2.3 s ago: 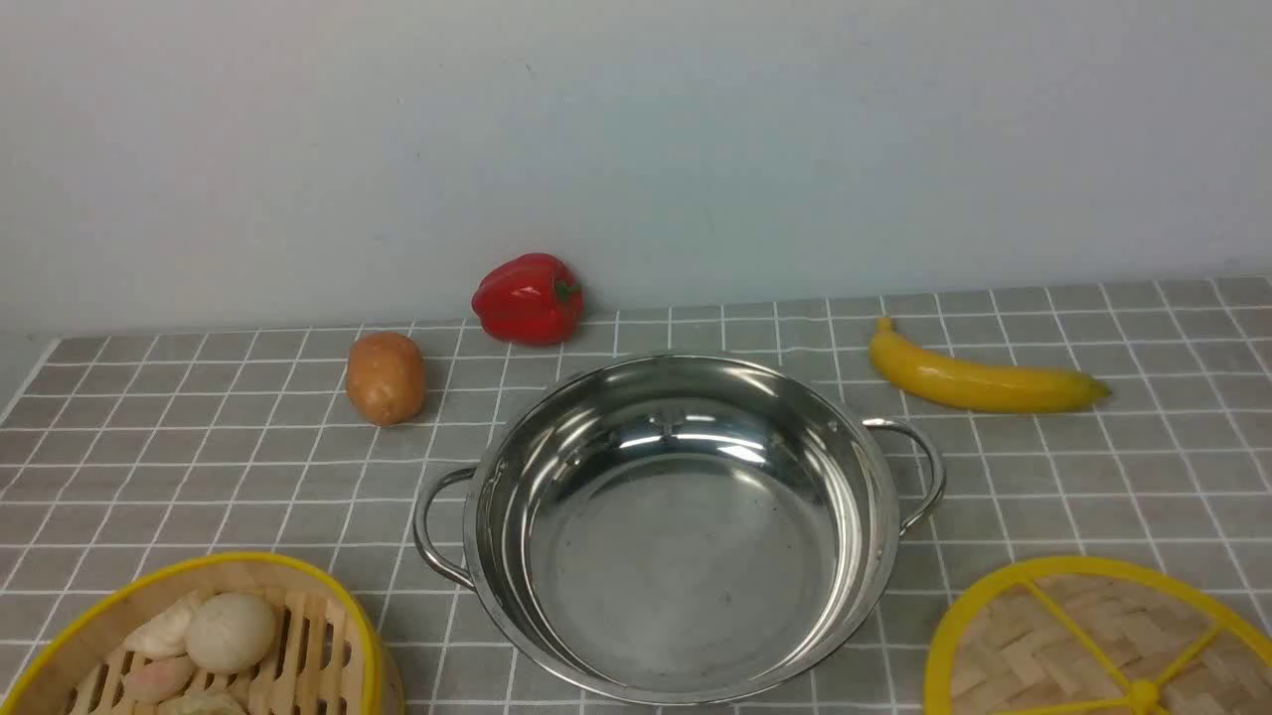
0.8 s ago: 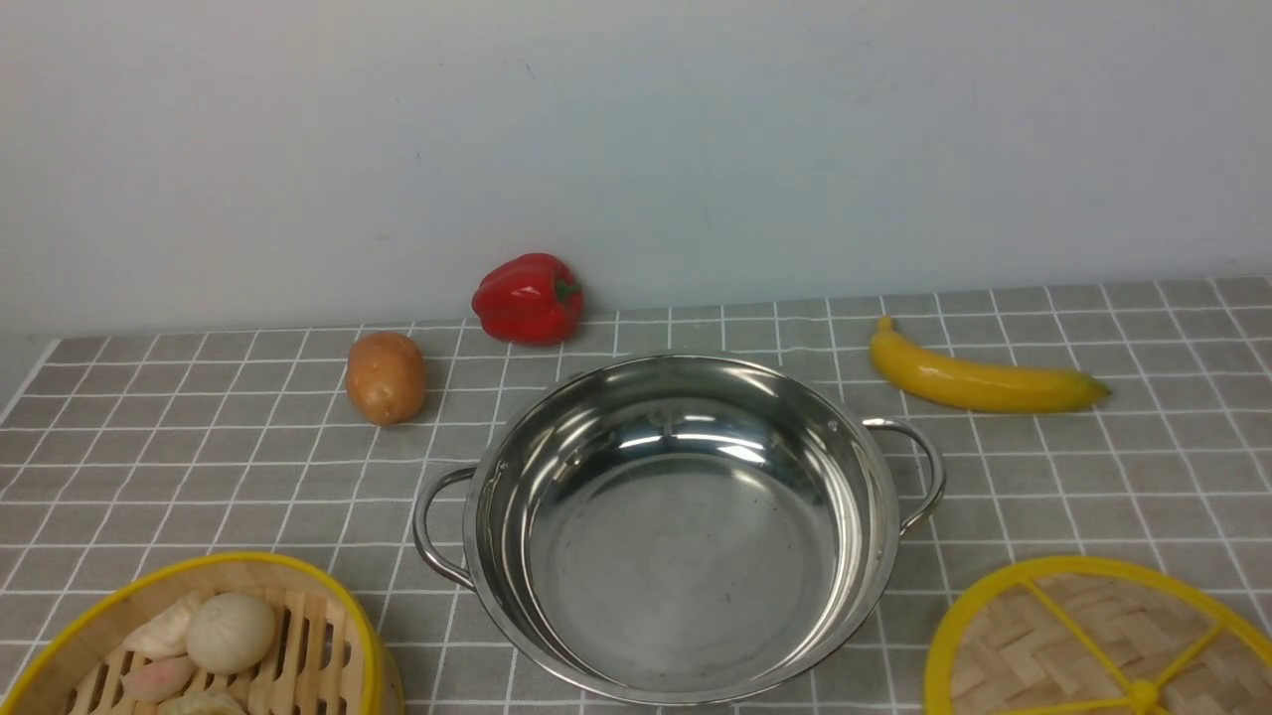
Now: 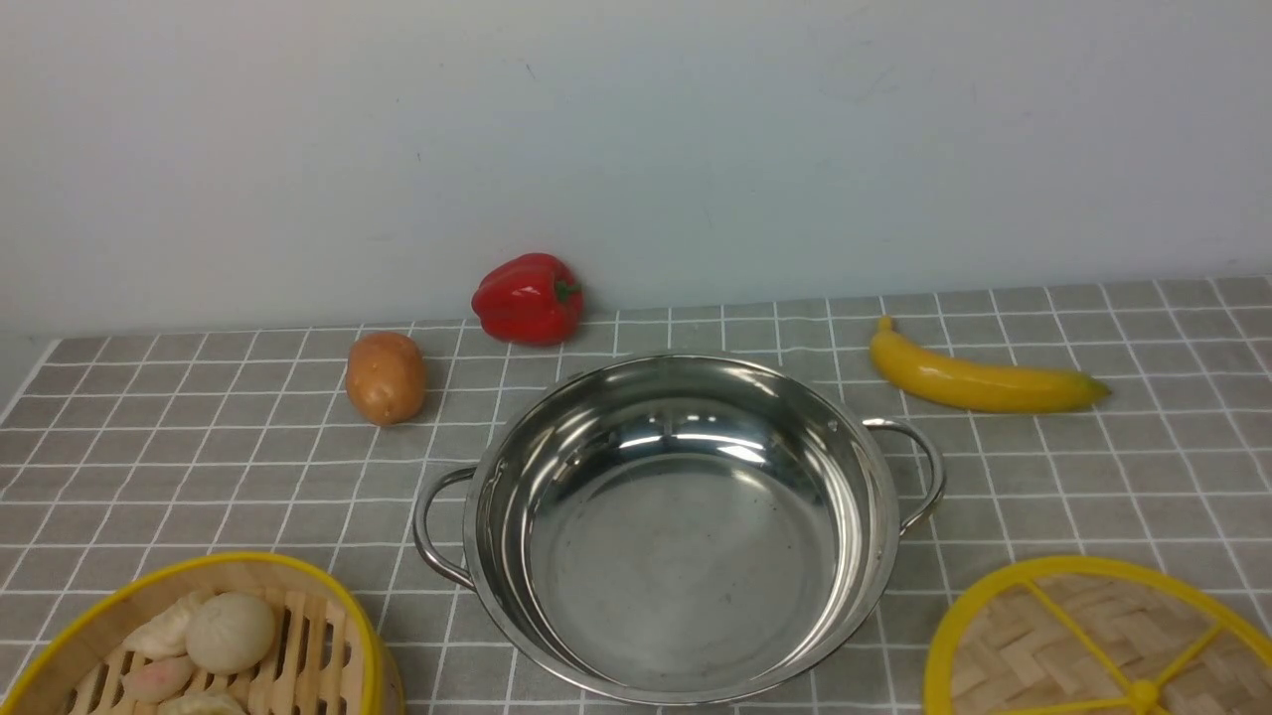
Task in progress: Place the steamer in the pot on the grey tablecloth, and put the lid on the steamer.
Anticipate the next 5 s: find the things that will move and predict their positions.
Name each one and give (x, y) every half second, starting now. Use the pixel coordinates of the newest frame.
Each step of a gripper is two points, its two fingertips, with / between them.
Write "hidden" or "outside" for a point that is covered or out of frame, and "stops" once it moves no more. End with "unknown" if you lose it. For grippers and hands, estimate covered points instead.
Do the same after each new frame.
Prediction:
bamboo steamer with dumplings: (195, 709) (195, 709) (195, 709) (195, 709) (195, 709) (195, 709) (195, 709) (195, 709) (178, 701) (153, 637) (183, 547)
robot's left gripper: outside outside outside outside outside outside outside outside outside (217, 682)/(228, 687) (258, 572)/(268, 580)

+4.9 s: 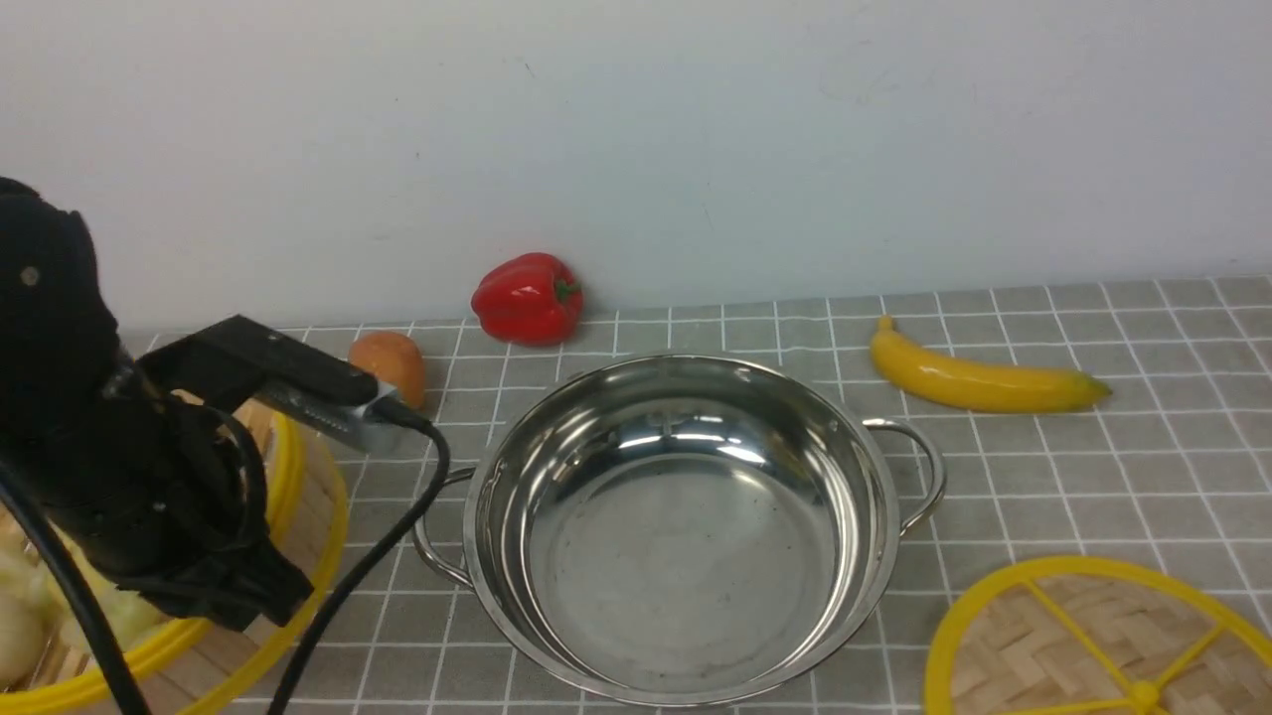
bamboo steamer with dumplings: (135, 560) (373, 496) (580, 452) (666, 489) (674, 520) (677, 530) stops
robot's left gripper: (231, 599)/(242, 606) (455, 523)/(462, 537) (628, 545)/(631, 559) (693, 583)/(696, 597) (704, 625)/(707, 638) (713, 619)/(721, 647) (673, 542)/(705, 641) (614, 173)/(655, 240) outside outside (89, 200)/(98, 202)

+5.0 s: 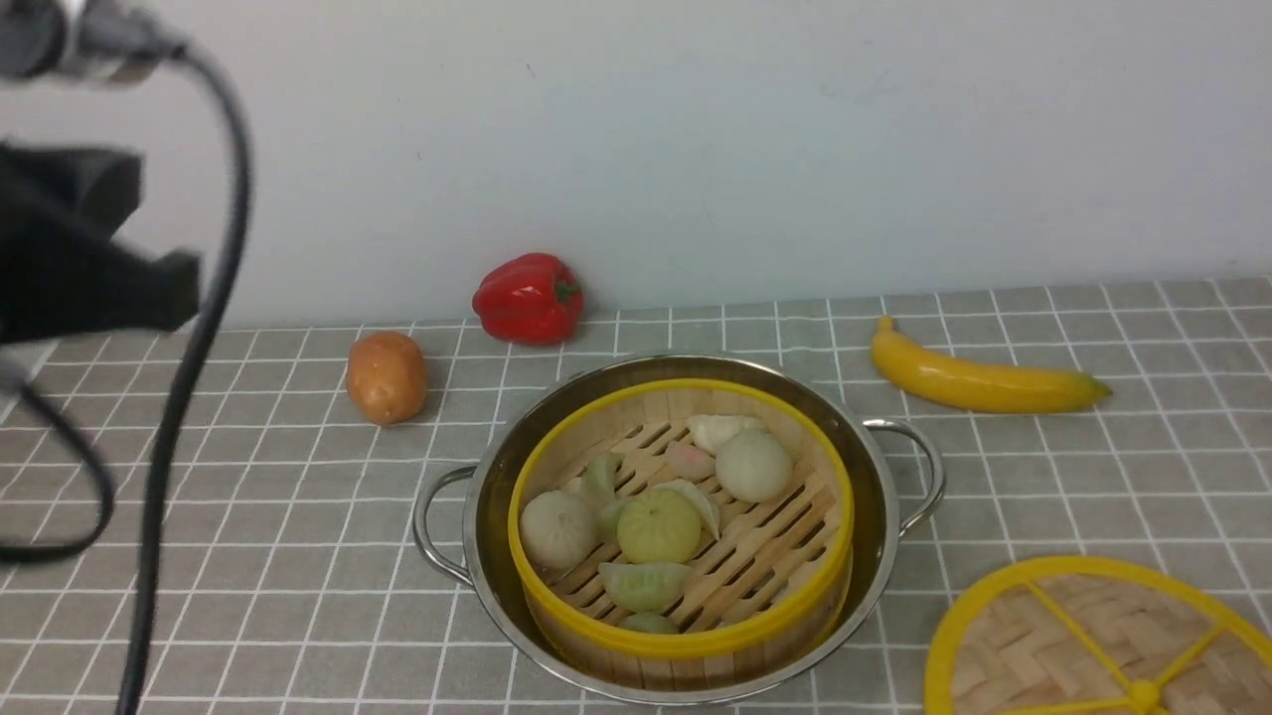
robot's left gripper: (89, 200)/(98, 202) outside outside outside outside outside outside outside stops

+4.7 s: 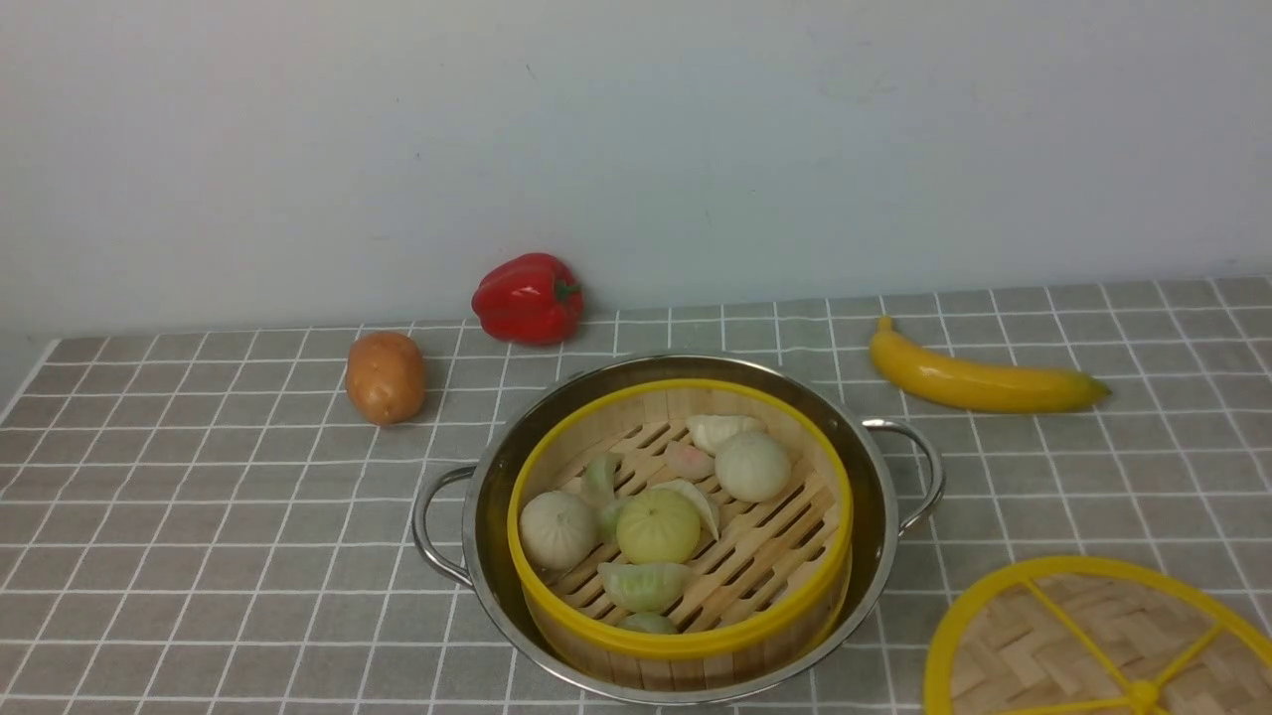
woven bamboo lid with yellow rim: (1137, 709) (1137, 709) (1137, 709) (1137, 709) (1137, 709) (1137, 709) (1140, 703) (1151, 657) (1130, 548) (975, 469) (823, 412)
robot's right gripper: outside outside (1161, 682)/(1191, 650) (1129, 699)/(1160, 673) (1132, 690)/(1163, 666) (1136, 700)/(1168, 677) (1150, 697)/(1169, 682) (1173, 630)/(1192, 615) (1165, 471)/(1185, 456) (1106, 330)/(1125, 314) (798, 348)/(810, 329)

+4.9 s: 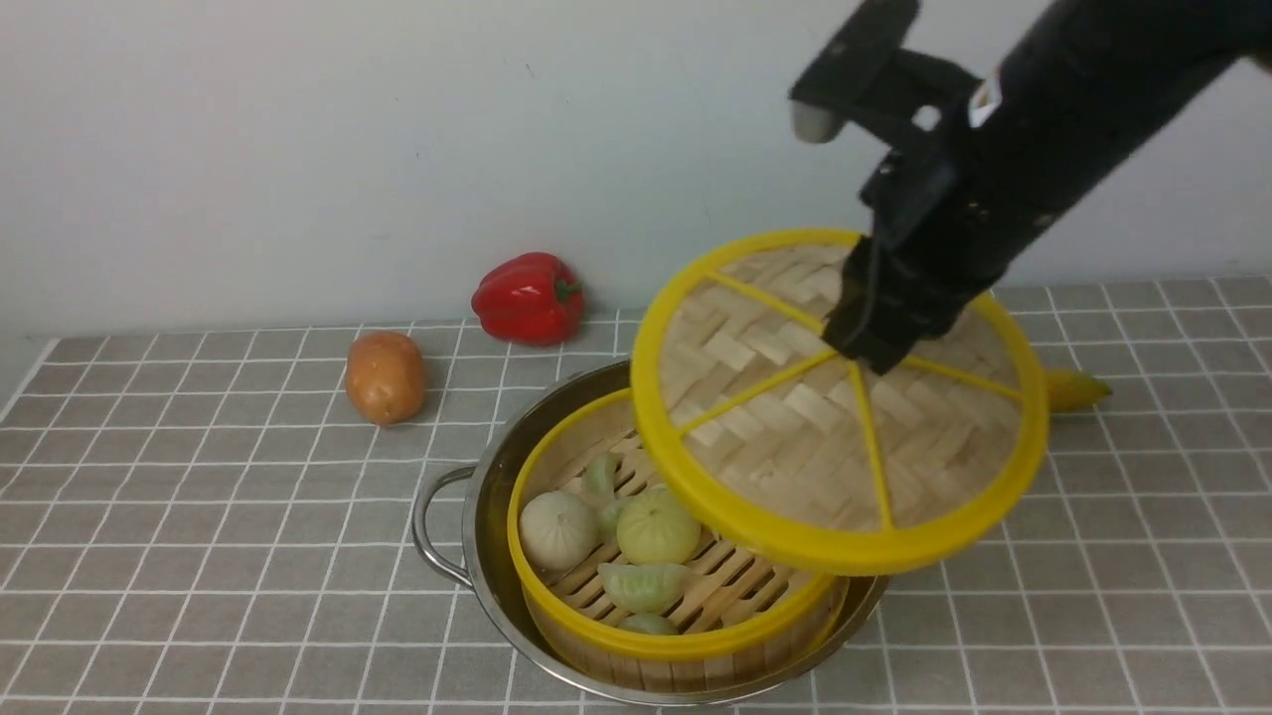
woven bamboo lid with yellow rim: (841, 401) (708, 484) (703, 503) (681, 477) (642, 421) (660, 463) (671, 475) (679, 491) (679, 505) (674, 495) (668, 474)
robot's right gripper: (835, 340)/(848, 321) (689, 436)/(698, 414) (700, 455)/(704, 432) (682, 441)/(684, 418) (635, 360)/(643, 338) (656, 412)/(666, 393) (667, 417)/(677, 397) (672, 444)/(680, 424) (668, 463)/(674, 442) (647, 419)/(654, 399) (655, 410)/(664, 390)

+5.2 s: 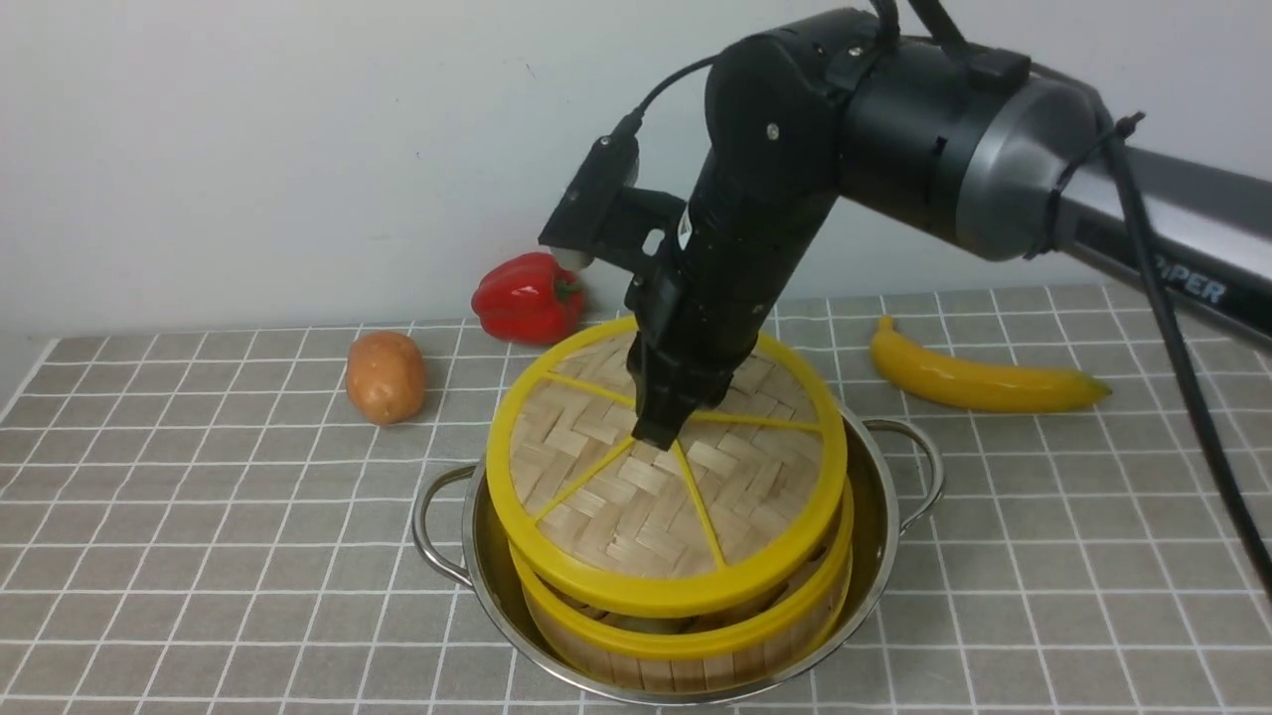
woven bamboo lid with yellow rim: (666, 467) (671, 477) (694, 489) (682, 506) stops
robot's right gripper: (656, 411)/(666, 392) (666, 417)/(678, 398) (683, 433)/(692, 415) (664, 459)/(673, 441) (673, 456)/(681, 437) (673, 454)/(680, 435) (670, 449)/(677, 430) (664, 451)/(670, 432) (667, 450)/(674, 431) (655, 445)/(669, 406) (582, 184)/(617, 139)

